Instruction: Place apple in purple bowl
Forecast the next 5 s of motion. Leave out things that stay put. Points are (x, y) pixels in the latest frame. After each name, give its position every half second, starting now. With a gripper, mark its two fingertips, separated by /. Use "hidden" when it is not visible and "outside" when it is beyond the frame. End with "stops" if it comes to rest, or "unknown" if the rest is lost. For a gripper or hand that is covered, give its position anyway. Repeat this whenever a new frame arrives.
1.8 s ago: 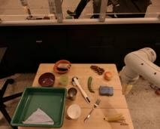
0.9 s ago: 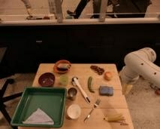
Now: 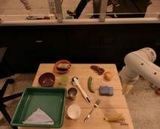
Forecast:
robot's right gripper: (124, 94)/(119, 76) (124, 93)/(117, 75) (121, 89)/(109, 74) (117, 87)/(104, 74) (112, 84)/(98, 74) (112, 84)/(98, 74) (113, 77)/(98, 70) (113, 75)/(98, 71) (115, 74)/(100, 70) (116, 73)/(101, 70) (117, 75)/(103, 73)

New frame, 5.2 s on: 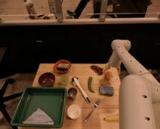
robot's right gripper: (117, 76)/(103, 74) (116, 76)/(102, 76) (115, 77)/(101, 76) (115, 77)/(101, 77) (115, 78)/(101, 78) (115, 78)/(101, 78) (116, 78)/(101, 78) (115, 78)/(101, 78) (116, 78)/(102, 78) (116, 78)/(102, 78) (114, 79)/(104, 79)

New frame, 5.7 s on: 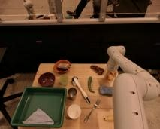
red-yellow apple: (111, 76) (108, 75) (103, 73) (97, 71) (91, 69) (83, 68) (82, 68) (81, 68) (76, 69) (69, 69) (62, 70)
robot's right gripper: (109, 79)/(108, 79) (108, 78)/(107, 78) (103, 76)/(102, 76) (96, 74)/(95, 74) (91, 72)/(90, 72) (82, 71)/(81, 71) (81, 71)/(80, 71) (81, 71)/(80, 72) (76, 72)/(75, 72) (69, 72)/(68, 72) (62, 72)/(61, 73)

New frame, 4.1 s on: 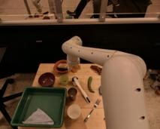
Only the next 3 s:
red-yellow apple: (75, 69) (67, 69) (61, 71) (56, 72) (52, 73) (50, 74) (49, 76)
robot's right gripper: (74, 72)/(73, 72) (67, 72)/(66, 72) (61, 73)/(60, 73) (56, 75)/(56, 75) (53, 76)/(52, 76) (51, 76)/(50, 77) (49, 79)/(48, 79)

